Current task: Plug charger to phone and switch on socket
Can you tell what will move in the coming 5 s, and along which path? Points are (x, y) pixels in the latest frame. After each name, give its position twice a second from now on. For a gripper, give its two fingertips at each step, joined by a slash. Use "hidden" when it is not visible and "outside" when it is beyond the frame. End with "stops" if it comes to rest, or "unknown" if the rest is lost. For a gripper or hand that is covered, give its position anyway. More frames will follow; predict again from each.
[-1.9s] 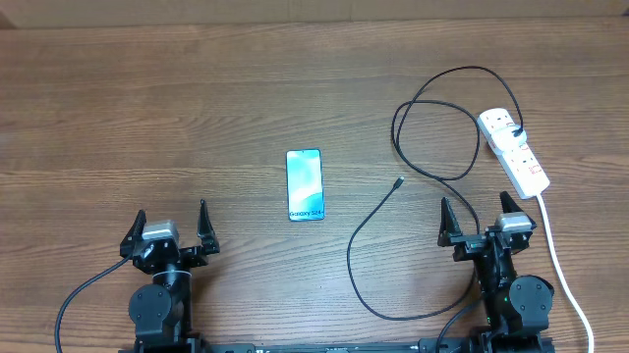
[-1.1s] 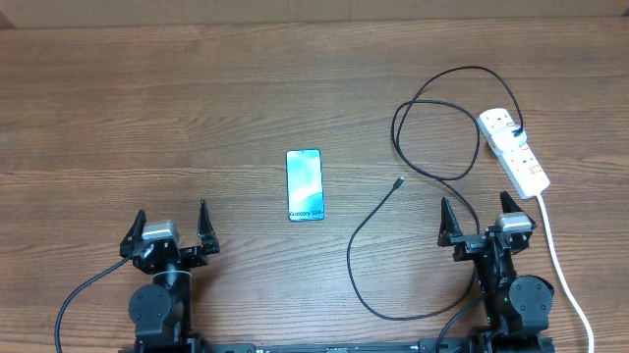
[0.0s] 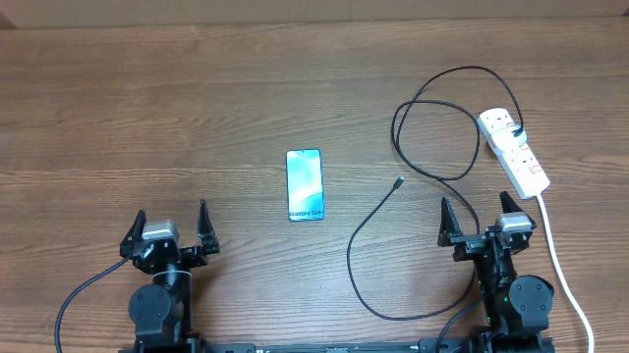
robot's left gripper: (146, 213)/(199, 205) (146, 213)/(199, 205) (143, 193)/(203, 194) (92, 214)/(169, 216) (81, 133)/(162, 138) (182, 59)/(231, 59) (257, 107)/(309, 102) (278, 157)/(325, 152) (280, 170)/(326, 163) (276, 184)/(324, 180) (273, 189)/(322, 190)

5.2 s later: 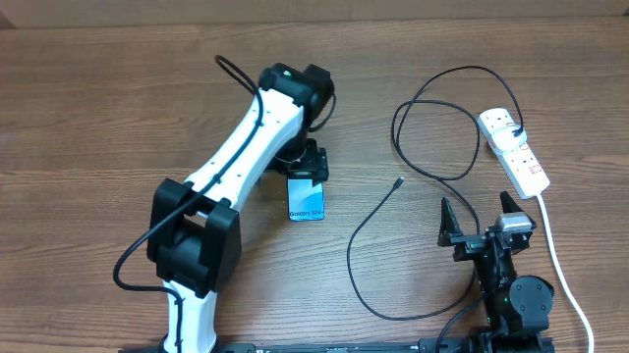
robot's left gripper: (262, 185)/(311, 185) (264, 171)/(316, 170) (274, 177)/(320, 169) (276, 172)/(321, 166) (283, 172)/(327, 167) (280, 175)/(324, 170) (282, 187)/(326, 185) (284, 185)/(327, 185) (280, 176)/(327, 174) (282, 174)/(327, 171) (277, 176)/(323, 173)

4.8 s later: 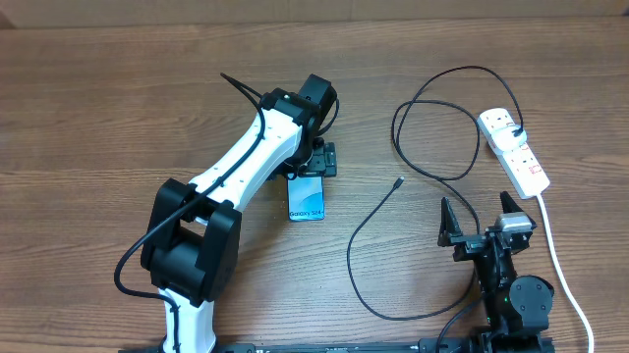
robot's left gripper: (277, 176)/(323, 172) (279, 177)/(323, 174) (281, 172)/(326, 169) (282, 170)/(326, 167) (281, 178)/(325, 175) (282, 181)/(325, 180) (285, 184)/(328, 182) stops

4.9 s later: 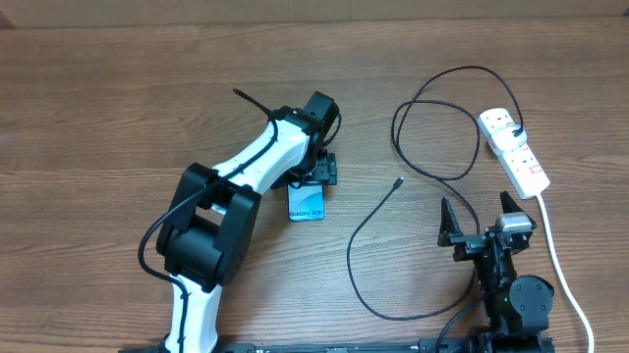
robot's left gripper: (286, 185)/(324, 182) (288, 185)/(323, 182) (289, 185)/(321, 182) (290, 184)/(321, 182) (285, 186)/(316, 182) (283, 185)/(313, 181) (276, 177)/(312, 173) (273, 180)/(315, 175) (278, 181)/(315, 176) stops

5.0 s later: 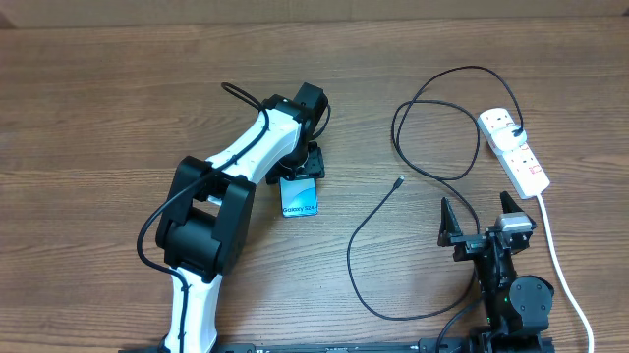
blue-screen smartphone: (298, 180) (285, 177) (275, 174) (273, 174) (274, 173) (277, 171) (275, 168) (271, 164) (268, 161) (280, 157) (292, 153)
robot's left gripper: (281, 182)/(311, 178) (269, 178)/(300, 173) (255, 176)/(289, 168) (255, 180)/(296, 171) (257, 178)/(294, 170) (260, 176)/(292, 169) (261, 175)/(290, 169) (259, 172)/(287, 166) (254, 165)/(282, 157) (267, 169)/(294, 159) (283, 165)/(306, 149)

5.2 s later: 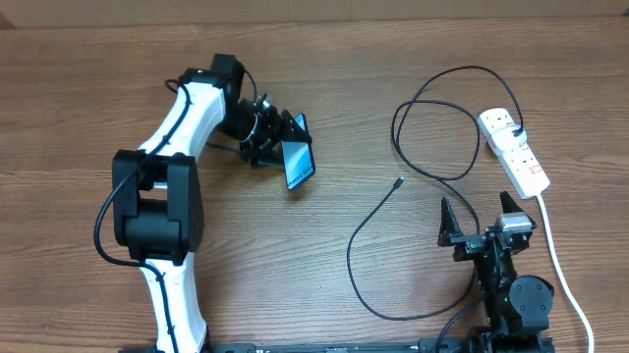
blue-screen smartphone: (297, 152) (302, 129) (299, 115) (287, 106) (284, 103) (283, 103) (287, 108) (309, 133) (317, 143) stops
robot's left gripper: (287, 159)/(306, 141) (296, 139)/(304, 114) (297, 128)/(298, 97) (286, 119)/(284, 87) (283, 117)/(281, 85) (283, 117)/(280, 85) (283, 116)/(280, 84) (283, 113)/(279, 75) (276, 112)/(283, 74) (269, 87)/(311, 67) (285, 90)/(334, 85)
robot's right gripper: (448, 200)/(502, 194) (448, 200)/(502, 194) (448, 200)/(502, 194) (448, 200)/(502, 194) (448, 200)/(502, 194) (429, 206)/(482, 185) (449, 195)/(518, 171) (444, 105)/(507, 79) (412, 88)/(458, 67) (449, 69)/(498, 73) (502, 71)/(551, 89)

